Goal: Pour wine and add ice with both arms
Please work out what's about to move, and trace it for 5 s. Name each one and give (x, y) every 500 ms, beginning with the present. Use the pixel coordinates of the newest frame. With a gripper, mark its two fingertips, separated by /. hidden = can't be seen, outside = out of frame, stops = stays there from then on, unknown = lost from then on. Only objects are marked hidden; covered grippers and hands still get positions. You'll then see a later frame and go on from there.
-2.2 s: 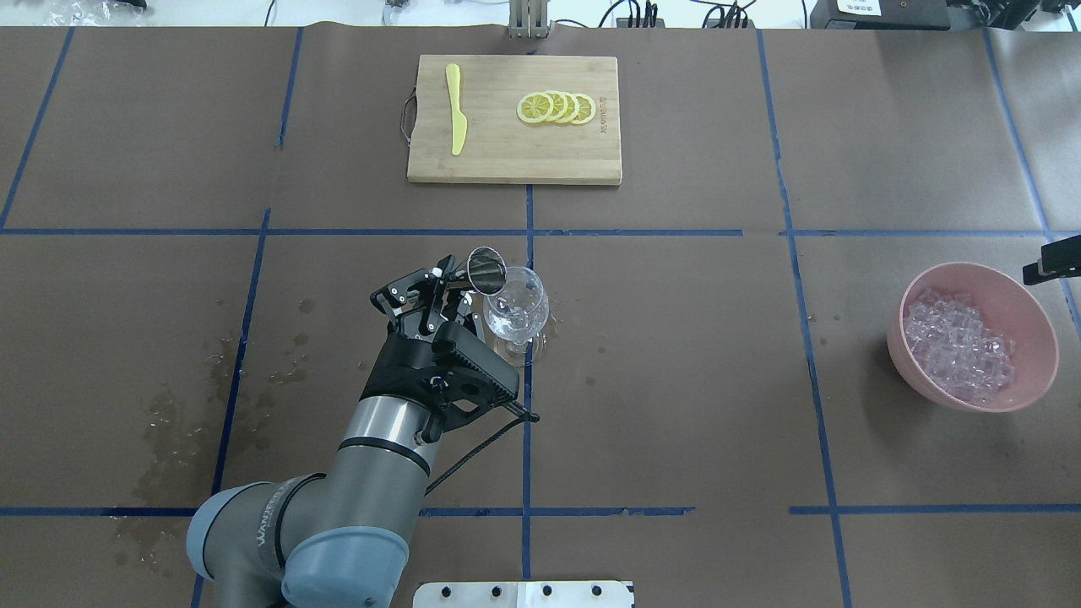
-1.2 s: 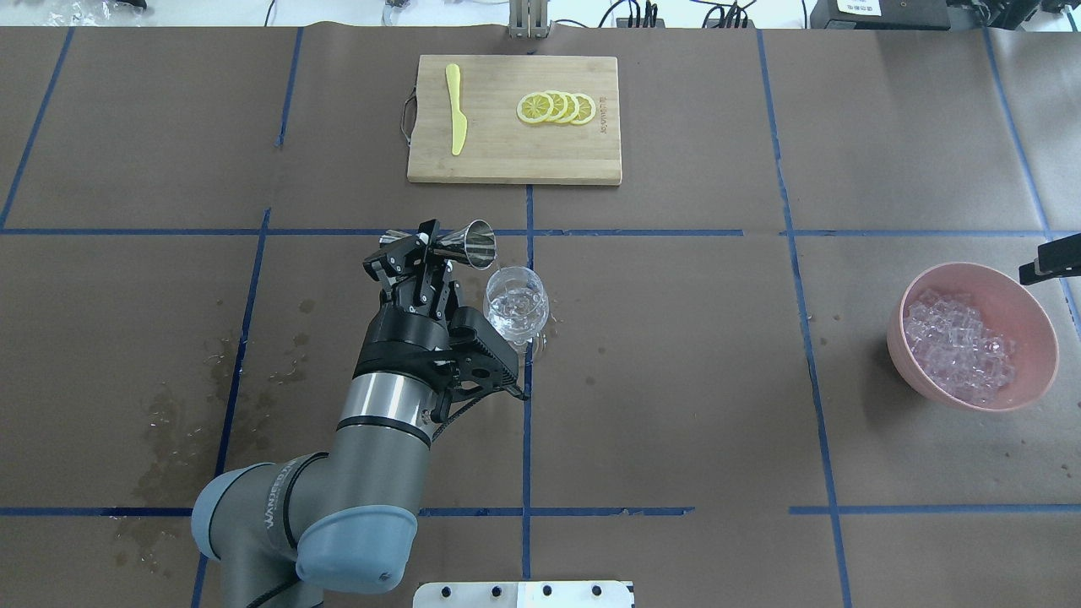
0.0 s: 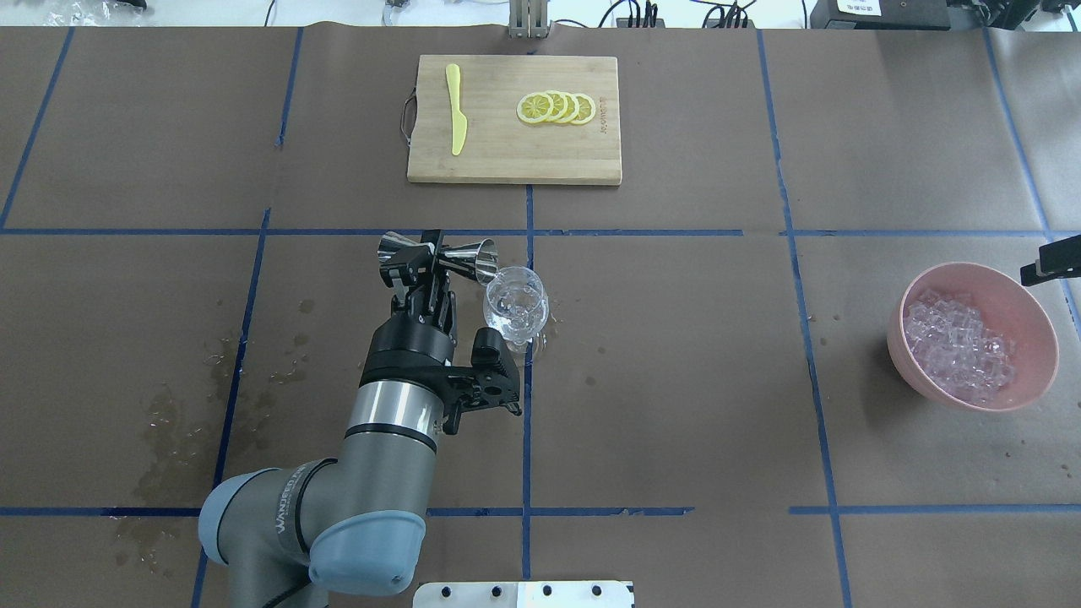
steel jigger: (437, 258) (433, 248) (432, 247) (429, 245) (362, 255) (269, 270) (176, 285) (155, 282) stops
robot's left gripper: (434, 230)/(440, 242) (430, 220)/(433, 233) (432, 219)/(434, 232) (427, 217)/(433, 229) (381, 222)/(392, 234) (241, 245)/(255, 255) (152, 253)/(169, 263) (147, 260)/(167, 267) (153, 267)/(172, 273) stops
robot's right gripper: (1032, 271)/outside (1032, 271)/outside (1032, 271)/outside (1030, 270)/outside (1029, 268)/outside (1029, 268)/outside (1026, 269)/outside (1010, 284)/(1079, 287) (979, 299)/(1045, 304) (951, 317)/(1017, 321) (939, 322)/(999, 328)

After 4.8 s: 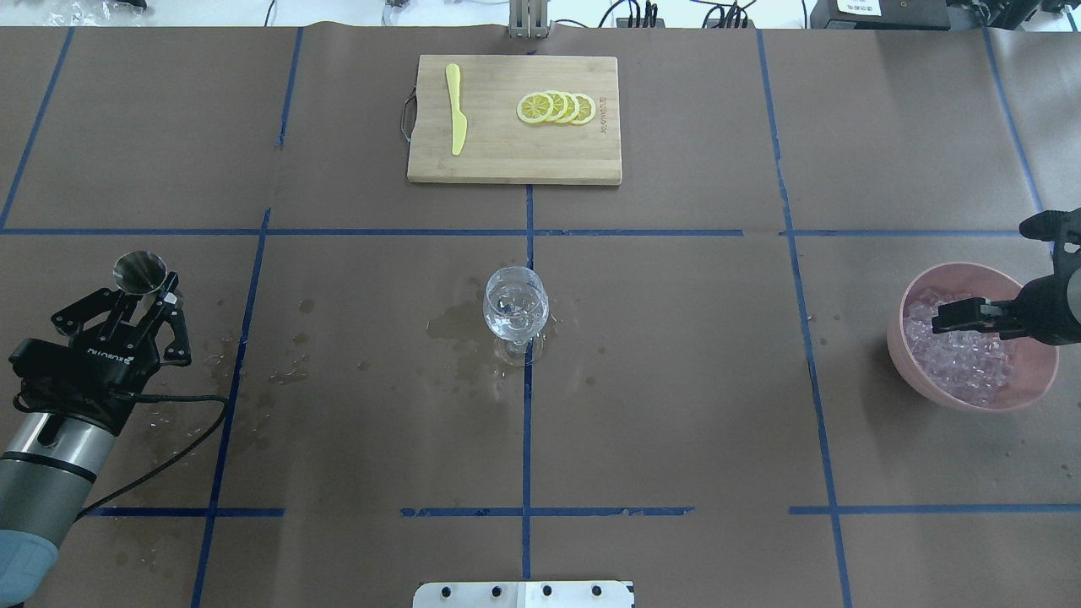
steel jigger: (147, 282) (149, 284) (150, 284) (152, 286) (154, 287) (163, 303) (168, 317) (172, 329) (175, 338) (178, 344) (182, 353)
clear ice cube: (951, 339) (951, 339) (951, 339) (952, 339) (957, 339) (971, 318) (974, 288) (972, 256) (965, 226) (948, 208) (935, 198)
robot's left gripper: (155, 269)/(174, 275) (157, 270)/(175, 276) (159, 271)/(177, 277) (160, 272)/(179, 278) (163, 273)/(182, 280) (174, 290)/(191, 295) (192, 319)/(206, 321) (187, 326)/(202, 328) (186, 331)/(201, 332) stops
robot's right gripper: (941, 320)/(1004, 325) (940, 326)/(992, 332) (943, 330)/(986, 334) (956, 333)/(974, 335) (960, 330)/(978, 331) (973, 309)/(991, 311) (975, 280)/(992, 283) (977, 233)/(993, 237) (962, 208)/(977, 211) (948, 193)/(963, 196) (932, 182)/(947, 185)

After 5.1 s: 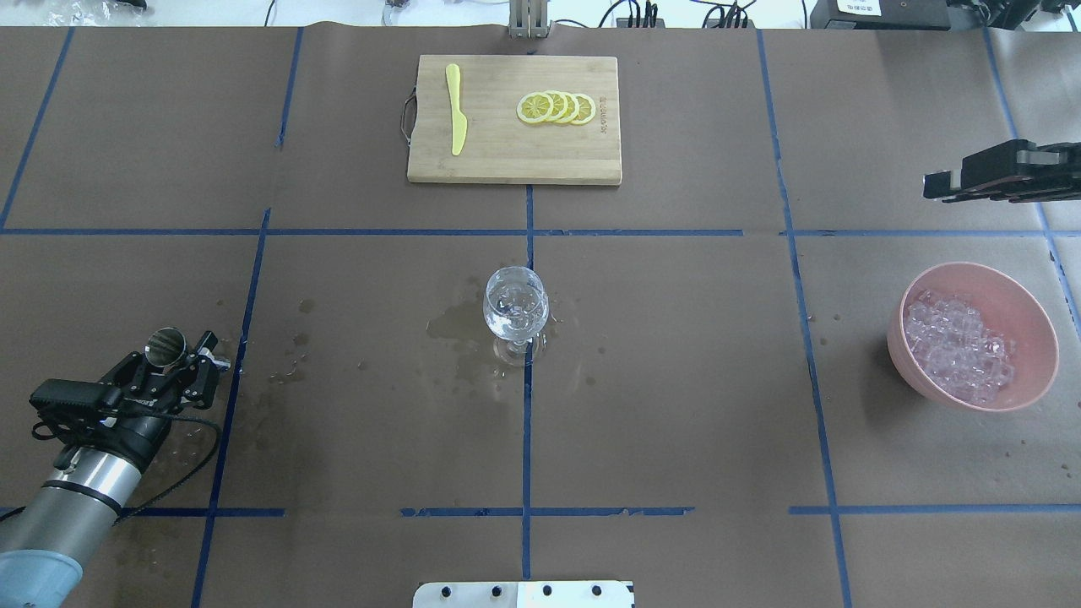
clear ice cube: (932, 196) (910, 190) (868, 184) (780, 185) (691, 181) (588, 176) (547, 221) (517, 275) (518, 284) (515, 289) (515, 307)
robot's left gripper: (182, 331)/(211, 334) (166, 335)/(222, 341) (168, 344)/(228, 353) (160, 362)/(221, 375) (151, 404)/(211, 422) (124, 435)/(190, 453) (121, 422)/(190, 434) (141, 389)/(213, 398) (141, 379)/(214, 385) (136, 373)/(211, 380) (84, 326)/(160, 339)
robot's right gripper: (929, 181)/(945, 184) (896, 171)/(911, 174) (844, 171)/(859, 175) (764, 168)/(779, 173) (656, 165)/(673, 171) (557, 164)/(575, 169) (497, 218)/(517, 222) (508, 264)/(529, 267) (511, 277)/(532, 280) (496, 271)/(536, 278) (495, 254)/(571, 269)

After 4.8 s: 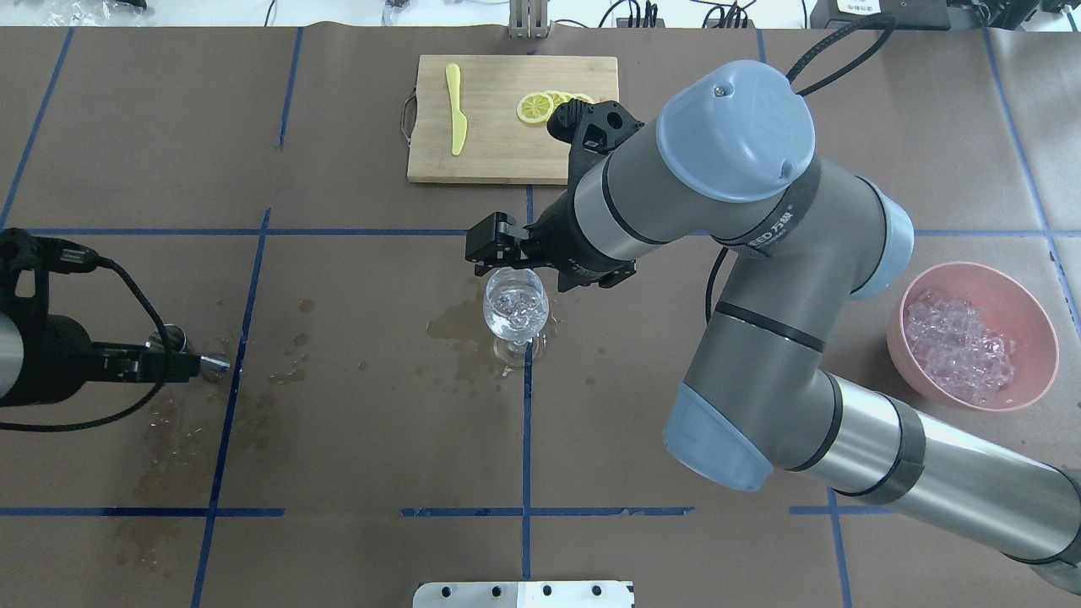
robot's left gripper: (117, 355)/(192, 364) (4, 258)/(84, 281) outside outside outside outside outside outside stops
robot's right gripper: (484, 264)/(555, 277) (546, 239)/(621, 256) (679, 213)/(749, 222) (881, 217)/(948, 206) outside outside outside outside outside outside outside

